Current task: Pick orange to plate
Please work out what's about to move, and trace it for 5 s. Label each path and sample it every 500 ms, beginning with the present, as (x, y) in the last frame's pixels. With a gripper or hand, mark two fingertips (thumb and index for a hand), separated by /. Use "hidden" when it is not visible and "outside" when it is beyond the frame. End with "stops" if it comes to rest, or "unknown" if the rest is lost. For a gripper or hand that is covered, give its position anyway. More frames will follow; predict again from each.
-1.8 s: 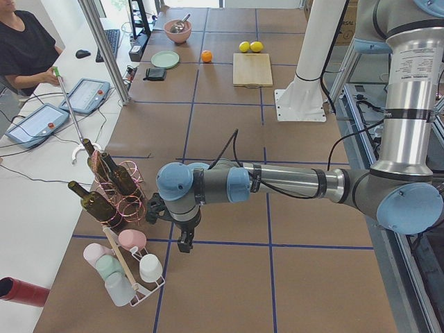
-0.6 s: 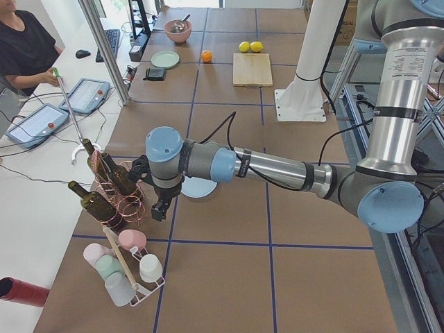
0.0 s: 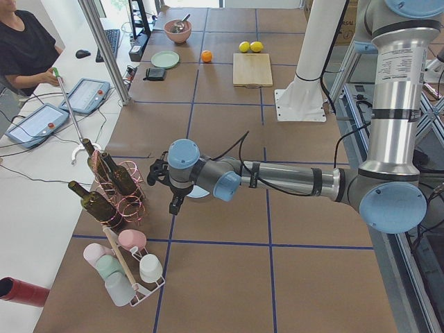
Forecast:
light blue plate: (197, 180) (197, 180) (197, 180) (197, 180) (197, 180) (197, 180) (197, 179) (196, 177) (196, 176) (196, 174) (197, 169)
person's hand: (57, 71)/(61, 79) (57, 71)/(61, 79) (57, 71)/(61, 79) (61, 68)/(66, 74) (71, 62)/(77, 63) (81, 55)/(87, 53) (91, 48)/(98, 44) (102, 40)/(110, 36) (96, 45)/(104, 41) (85, 54)/(92, 51) (85, 54)/(92, 50)
robot's left gripper: (177, 210)/(186, 189) (189, 201)/(192, 182) (194, 202)/(195, 184) (193, 201)/(193, 185) (194, 199)/(194, 184) (195, 199)/(195, 185) (195, 198)/(196, 186) (195, 195)/(195, 190) (195, 195)/(195, 192) (195, 197)/(196, 189) (196, 195)/(196, 189)

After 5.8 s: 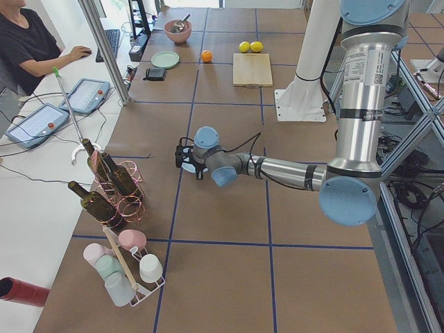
light blue plate: (198, 160) (200, 140) (202, 120) (204, 100) stops
person's hand: (85, 53)/(92, 50) (88, 49)/(94, 45) (90, 45)/(97, 41) (93, 41)/(100, 37) (104, 38)/(112, 34) (100, 39)/(108, 37) (89, 41)/(97, 40) (84, 46)/(92, 46) (84, 52)/(92, 50) stops
robot's left gripper: (197, 173)/(197, 172) (190, 125)/(190, 124) (209, 102)/(208, 102) (211, 105)/(211, 104) (210, 108)/(210, 107) (209, 104)/(206, 95) (206, 106)/(203, 92) (202, 108)/(199, 94) stops
robot's right gripper: outside outside outside (215, 2)/outside (215, 7)/(217, 3) (214, 20)/(215, 15) (210, 39)/(211, 33) (207, 51)/(208, 44) (207, 58)/(207, 50) (207, 61)/(207, 53) (207, 61)/(207, 53)

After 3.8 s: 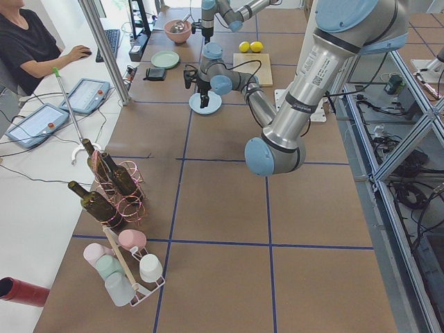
person's hand: (84, 52)/(92, 50) (84, 52)/(92, 50) (84, 52)/(92, 50) (84, 53)/(92, 50) (85, 53)/(92, 51) (84, 52)/(92, 51) (84, 52)/(92, 51) (84, 52)/(92, 51) (84, 52)/(92, 51) (80, 47)/(90, 50) (78, 44)/(88, 49)
robot's left gripper: (202, 108)/(199, 94) (202, 108)/(199, 94) (202, 109)/(199, 95) (202, 109)/(199, 95) (192, 110)/(192, 96) (177, 124)/(182, 110) (171, 133)/(178, 120) (171, 134)/(177, 120) (172, 138)/(179, 124) (156, 160)/(166, 145) (146, 188)/(160, 171)
robot's right gripper: (207, 56)/(207, 48) (208, 60)/(208, 52) (207, 61)/(207, 54) (206, 60)/(206, 54) (199, 59)/(200, 54) (199, 77)/(202, 72) (200, 99)/(203, 92) (201, 100)/(205, 92) (200, 73)/(204, 64) (205, 37)/(205, 28) (210, 15)/(208, 8)

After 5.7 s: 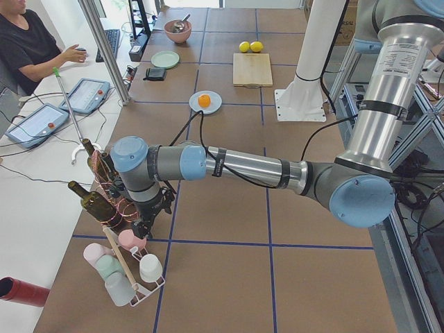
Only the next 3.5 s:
robot's left gripper: (150, 236)/(168, 214) (156, 245)/(173, 221) (172, 257)/(186, 232) (180, 262)/(191, 235) stops

